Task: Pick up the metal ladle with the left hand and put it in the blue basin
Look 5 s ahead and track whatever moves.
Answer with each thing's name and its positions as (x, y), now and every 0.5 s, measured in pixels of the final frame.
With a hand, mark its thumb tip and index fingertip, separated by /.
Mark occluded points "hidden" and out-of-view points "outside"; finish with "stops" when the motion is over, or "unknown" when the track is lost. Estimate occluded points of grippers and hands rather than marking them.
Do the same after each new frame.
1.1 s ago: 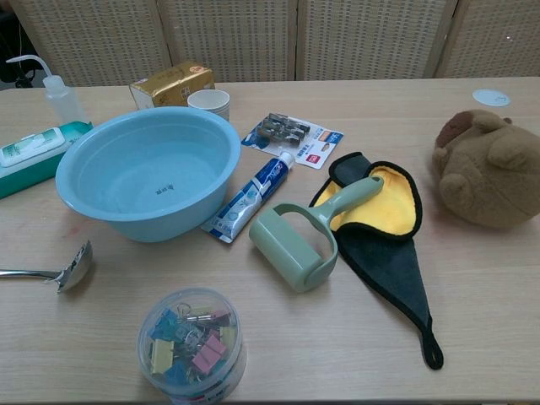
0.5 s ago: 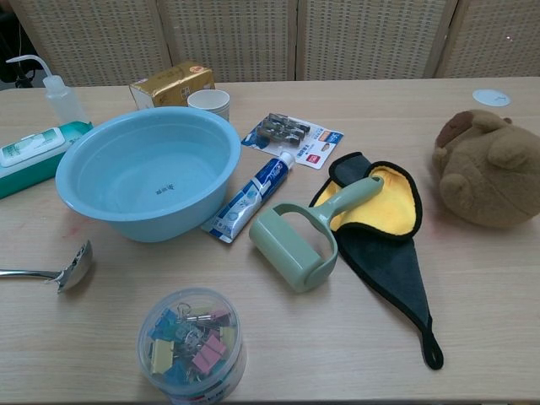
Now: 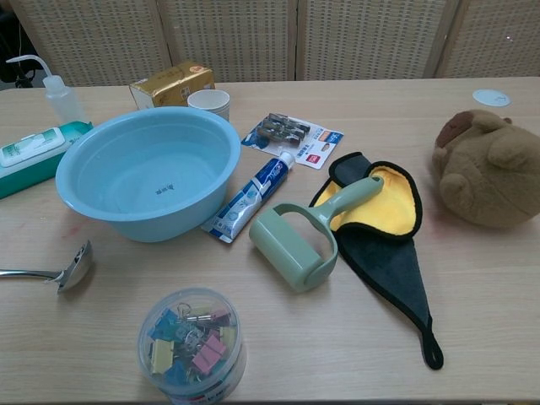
metal ladle: (38, 272) (38, 272) (38, 272) (38, 272) (38, 272) (38, 272) (37, 272) (36, 271) (37, 252) (18, 217) (49, 143)

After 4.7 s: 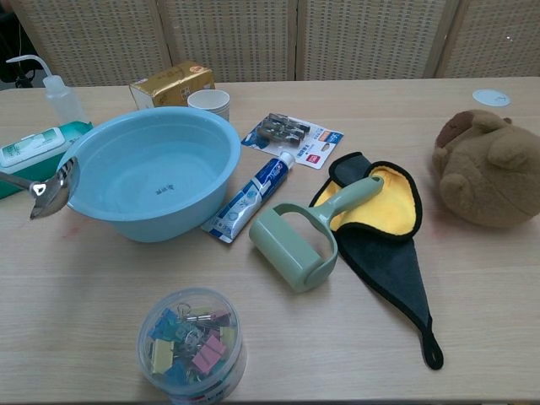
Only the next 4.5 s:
metal ladle: (12, 178) (73, 120) (127, 107) (159, 132) (167, 141) (168, 144) (167, 147) (164, 146) (150, 137) (137, 115)
robot hand: outside outside (44, 73)/(52, 62) (90, 96)/(99, 86) (104, 101)/(113, 91) (116, 94)/(126, 86) (123, 97)/(134, 88) (118, 96)/(128, 87) (96, 85)/(106, 76) (82, 60)/(90, 51)

